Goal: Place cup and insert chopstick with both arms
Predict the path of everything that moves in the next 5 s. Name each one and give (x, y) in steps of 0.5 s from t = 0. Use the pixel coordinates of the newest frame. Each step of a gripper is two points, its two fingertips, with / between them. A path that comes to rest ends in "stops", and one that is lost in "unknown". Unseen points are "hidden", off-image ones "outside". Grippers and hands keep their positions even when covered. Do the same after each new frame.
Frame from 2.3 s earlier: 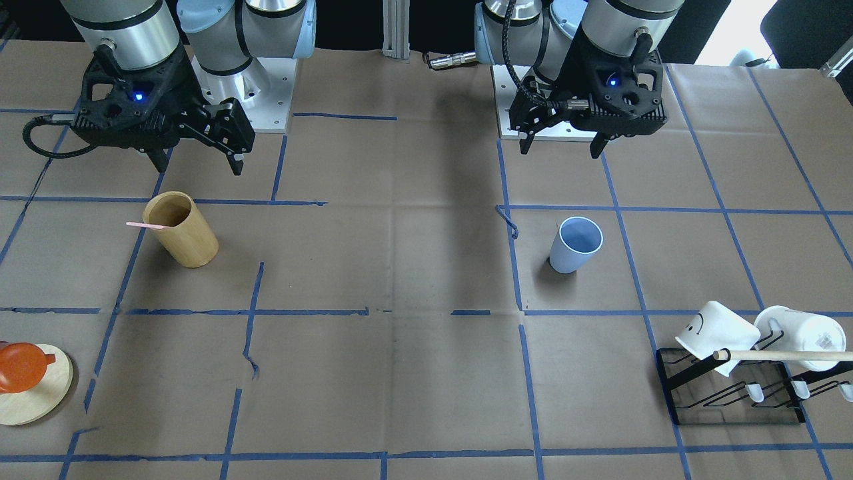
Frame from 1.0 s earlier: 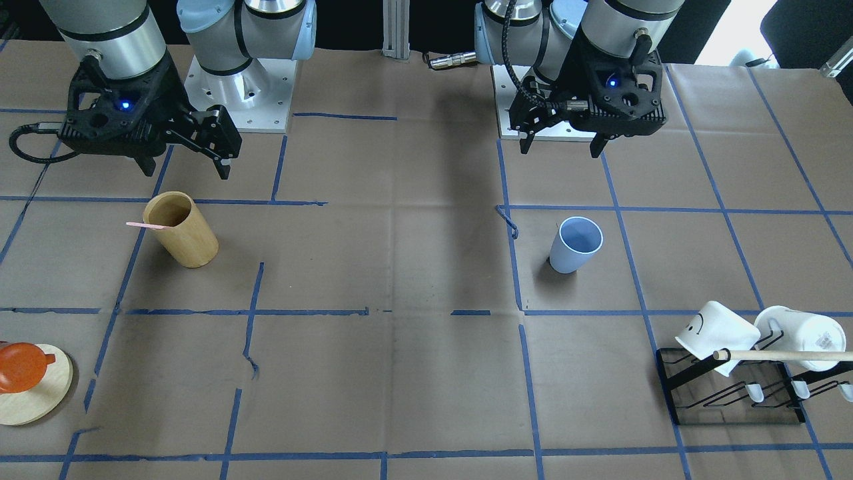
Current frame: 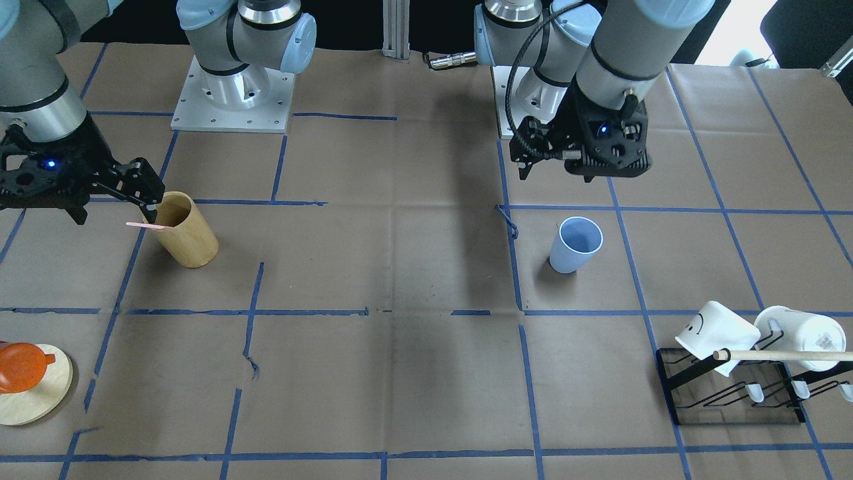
light blue cup: (574, 244) (574, 244) (574, 244) (573, 244) (571, 245) (570, 245) (528, 260) (474, 280) (425, 291) (398, 284) (395, 285)
pink chopstick: (155, 227) (155, 227) (155, 227) (152, 218) (147, 204) (142, 189) (162, 182) (189, 177) (209, 173) (212, 176) (215, 186)
robot's left gripper: (581, 179)/(524, 177) (561, 207)/(511, 204) (570, 217)/(522, 214) (573, 225)/(527, 223) (573, 235)/(534, 233) (557, 239)/(548, 239) (549, 249)/(547, 249) (495, 270)/(492, 270) (410, 280)/(407, 280) (381, 271)/(377, 271) (400, 272)/(365, 270)
robot's right gripper: (157, 223)/(93, 224) (173, 229)/(113, 229) (168, 233)/(123, 233) (149, 236)/(142, 236) (123, 230)/(119, 230) (109, 199)/(105, 198) (130, 196)/(125, 196) (168, 194)/(164, 194) (186, 190)/(182, 190) stops

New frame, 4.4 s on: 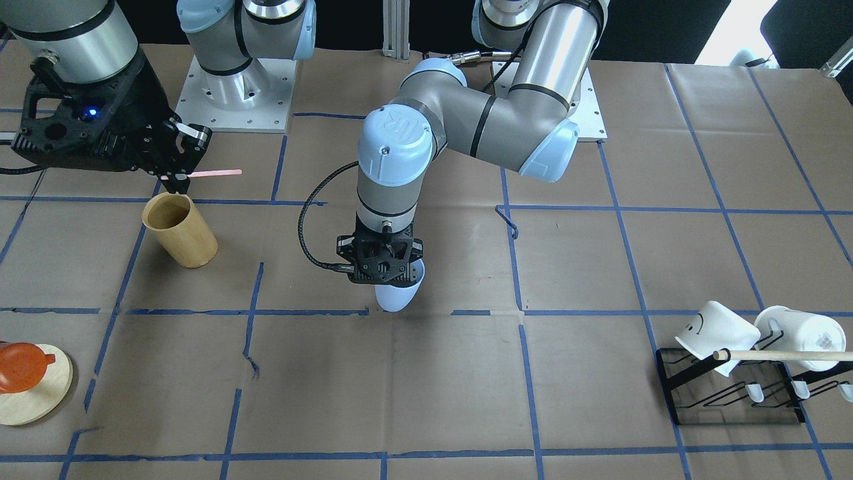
pink chopstick: (211, 173) (214, 184) (218, 194) (222, 204) hidden hidden hidden hidden hidden (386, 296) (386, 296)
robot's left gripper: (383, 272)/(379, 272) (390, 270)/(367, 269) (459, 258)/(401, 259) (560, 186)/(493, 180) (596, 185)/(529, 181) (607, 181)/(541, 179) (623, 177)/(558, 175) (635, 170)/(571, 169) stops
robot's right gripper: (189, 191)/(184, 191) (189, 192)/(184, 192) (190, 193)/(185, 192) (201, 217)/(196, 217) (298, 274)/(293, 274) (376, 307)/(371, 306) (383, 309)/(379, 309) (385, 308)/(376, 307) (384, 294)/(325, 290) (262, 213)/(190, 205) (230, 190)/(163, 180)

